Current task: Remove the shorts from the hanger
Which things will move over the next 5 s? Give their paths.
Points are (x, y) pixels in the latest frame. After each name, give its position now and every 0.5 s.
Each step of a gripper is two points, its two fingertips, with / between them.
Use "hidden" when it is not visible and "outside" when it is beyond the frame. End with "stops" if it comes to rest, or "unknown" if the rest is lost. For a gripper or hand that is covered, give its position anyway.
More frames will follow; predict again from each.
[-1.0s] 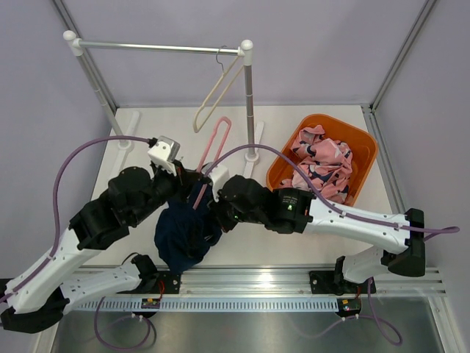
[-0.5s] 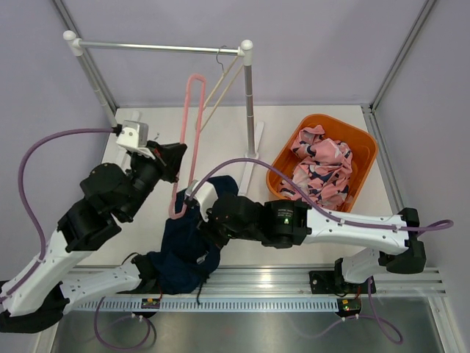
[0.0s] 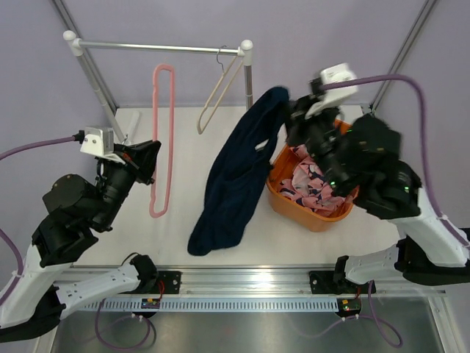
navy blue shorts: (236, 173) (324, 126) (323, 129) (317, 147) (314, 173) stops
pink hanger: (161, 140) (165, 153) (166, 157) (167, 159) (155, 160) (154, 167) (167, 167) (169, 126) (181, 93) (186, 81) (186, 74)
robot's left gripper: (158, 141)/(159, 141) (165, 155)/(165, 155) (166, 157)/(166, 157) (166, 157)/(167, 157) (153, 158)/(153, 158) (151, 169)/(152, 170) (172, 157)/(173, 157) (170, 113)/(171, 113) (183, 82)/(183, 82) (185, 70)/(186, 70) (187, 65)/(188, 65)
robot's right gripper: (283, 99)/(283, 99) (413, 3)/(413, 3) (372, 4)/(372, 4) (373, 95)/(373, 95) (327, 148)/(331, 149) (310, 145)/(329, 152) (318, 134)/(340, 141) (313, 136)/(334, 142) (307, 138)/(328, 142) (304, 138)/(325, 141) (304, 138)/(324, 141)

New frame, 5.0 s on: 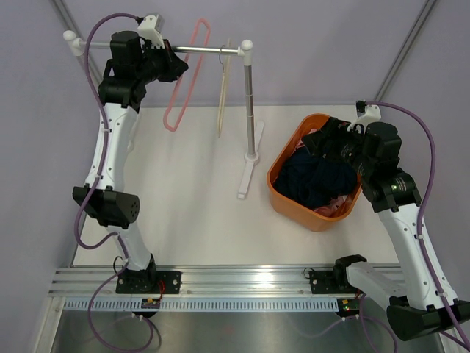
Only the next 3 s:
pink hanger: (186, 74) (188, 71) (189, 74) (182, 85) stops
robot's left gripper: (186, 65)/(187, 65) (188, 62)/(188, 62) (189, 63)/(190, 63) (188, 64)/(192, 64) (173, 68)/(187, 69) (154, 84)/(171, 84) (150, 130)/(177, 131)

